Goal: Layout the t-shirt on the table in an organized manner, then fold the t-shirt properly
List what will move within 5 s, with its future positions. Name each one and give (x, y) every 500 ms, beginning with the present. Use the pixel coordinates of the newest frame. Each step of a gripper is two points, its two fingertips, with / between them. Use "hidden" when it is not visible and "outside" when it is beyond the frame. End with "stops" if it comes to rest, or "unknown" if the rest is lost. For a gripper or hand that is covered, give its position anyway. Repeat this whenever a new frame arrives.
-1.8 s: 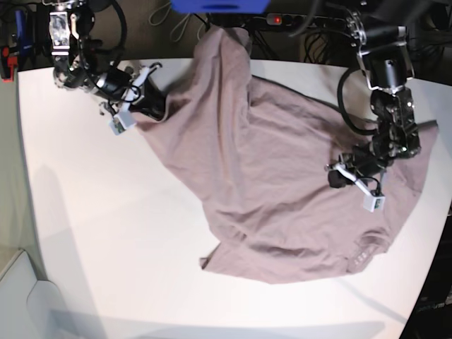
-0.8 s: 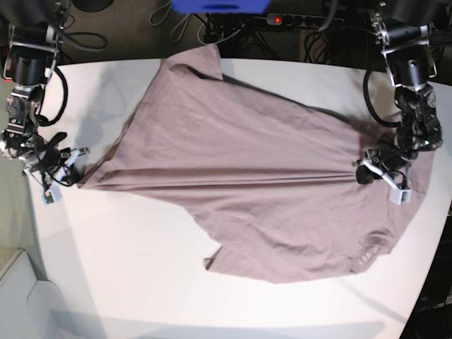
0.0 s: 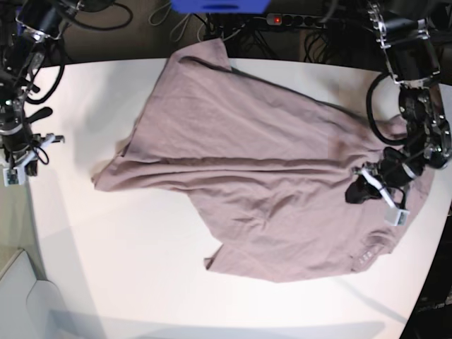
mauve t-shirt: (273, 167) (275, 167) (278, 167) (311, 167) (329, 167) (329, 167) (329, 167) (264, 168) (234, 169) (244, 164) (271, 162)
robot's left gripper: (346, 199)/(346, 199) (226, 149)/(226, 149) (278, 131)/(278, 131) (375, 124)/(375, 124) (374, 145)/(374, 145) (367, 106)/(367, 105) (377, 99)/(377, 99) (358, 115)/(358, 115) (239, 116)/(239, 116) (244, 106)/(244, 106) (364, 161)/(364, 161)
robot's right gripper: (36, 173)/(35, 173) (42, 161)/(41, 161) (39, 164)/(38, 164) (49, 162)/(48, 162) (132, 153)/(131, 153) (236, 173)/(235, 174) (259, 175)/(258, 175) (160, 205)/(159, 205) (128, 196)/(127, 196) (123, 187)/(122, 187) (186, 125)/(185, 126)

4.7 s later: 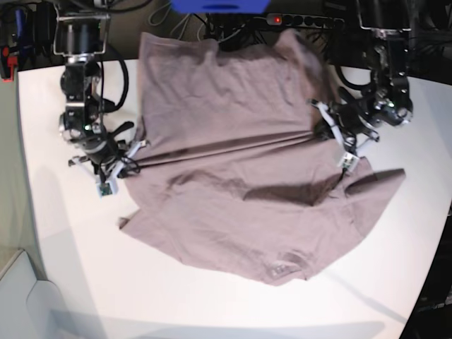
mauve t-shirt: (252, 161) (284, 163) (290, 164) (291, 163) (290, 163) (290, 162) (290, 160) (285, 162) (260, 169) (199, 181) (207, 182)
robot's left gripper: (318, 133)/(318, 133) (377, 183)/(377, 183) (378, 161)/(378, 161) (343, 122)/(343, 122) (359, 164)/(359, 164) (366, 247)/(366, 247) (353, 180)/(353, 180) (370, 112)/(370, 112) (359, 111)/(358, 111) (262, 148)/(262, 148) (297, 158)/(297, 158)
robot's right gripper: (126, 170)/(125, 171) (208, 121)/(207, 122) (166, 179)/(164, 180) (176, 187)/(175, 188) (151, 166)/(150, 167) (184, 84)/(183, 84) (146, 177)/(145, 177) (224, 198)/(223, 198) (137, 226)/(137, 226) (63, 218)/(62, 218) (59, 202)/(58, 202)

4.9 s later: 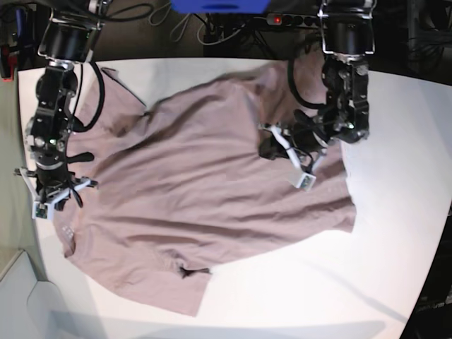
mauve t-shirt: (197, 184) (246, 177) (275, 174) (276, 175) (273, 179) (256, 180) (240, 181) (240, 181) (239, 182) (236, 184) (231, 187)
robot's left gripper: (264, 151)/(264, 151) (381, 201)/(381, 201) (393, 166)/(393, 166) outside/(431, 115) outside/(436, 106) (444, 102)/(410, 96) (386, 70)/(352, 61) (375, 85)/(342, 78) (365, 137)/(337, 135) (365, 190)/(336, 192) (372, 262)/(343, 271)
robot's right gripper: (61, 208)/(60, 208) (82, 175)/(81, 174) (164, 135)/(163, 136) (227, 90)/(210, 98) (226, 106)/(211, 113) (136, 141)/(121, 145) (141, 146)/(124, 150) (142, 139)/(124, 143) (141, 130)/(124, 135) (137, 119)/(120, 123) (133, 113)/(116, 118)

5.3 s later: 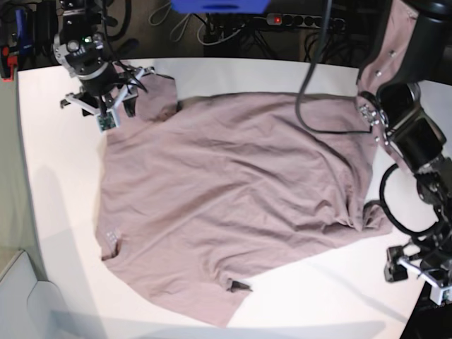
mauve t-shirt: (229, 189) (229, 189) (229, 189) (229, 189) (228, 189) (228, 189) (226, 201) (223, 228) (228, 244) (197, 275) (154, 287)
robot's left gripper: (420, 271)/(387, 279) (409, 121)/(373, 115) (385, 113)/(352, 112) (375, 118)/(360, 118) (365, 122)/(364, 122) (365, 122)/(363, 122) (367, 136)/(365, 136) (403, 209)/(402, 209) (364, 269)/(363, 269) outside outside
robot's right gripper: (133, 116)/(116, 121) (134, 130)/(117, 135) (133, 135)/(116, 141) (133, 120)/(116, 126) (124, 99)/(107, 104) (129, 94)/(114, 97) (100, 111)/(98, 111) (51, 188)/(49, 188) (39, 278)/(37, 278) outside outside

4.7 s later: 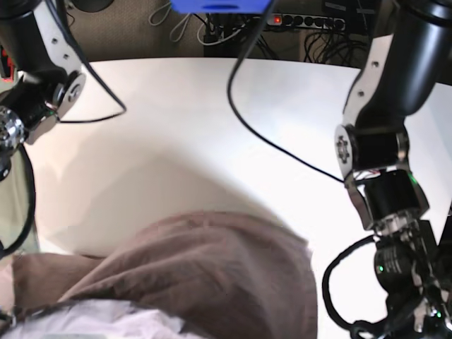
mauve t-shirt: (184, 293) (134, 282) (147, 264) (152, 235) (156, 198) (160, 177) (158, 185) (145, 218) (146, 242) (150, 253) (161, 252)
robot's left gripper: outside outside outside (312, 282)/(310, 280) (306, 203)/(304, 202) (283, 148)/(281, 147) (310, 167)/(308, 166) (292, 279)/(290, 277) outside outside outside

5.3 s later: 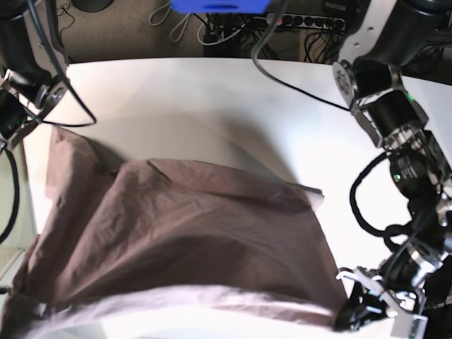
mauve t-shirt: (177, 247) (179, 232) (181, 220) stops
robot's left gripper: (342, 328)/(339, 327) (331, 296)/(329, 296) (302, 287)/(300, 286) (336, 295)/(301, 286) (330, 220)/(294, 213) (321, 208)/(287, 203) (308, 201)/(276, 192) (293, 189)/(293, 189) (293, 189)/(293, 189) (294, 189)/(294, 189) (325, 209)/(324, 209)
robot's right gripper: outside (32, 329)/(31, 329) (59, 294)/(58, 294) (62, 287)/(40, 291) (78, 208)/(54, 212) (80, 201)/(56, 205) (80, 201)/(56, 205) (63, 179)/(40, 181) (69, 147)/(47, 149) (75, 144)/(68, 145) (42, 201)/(40, 201)

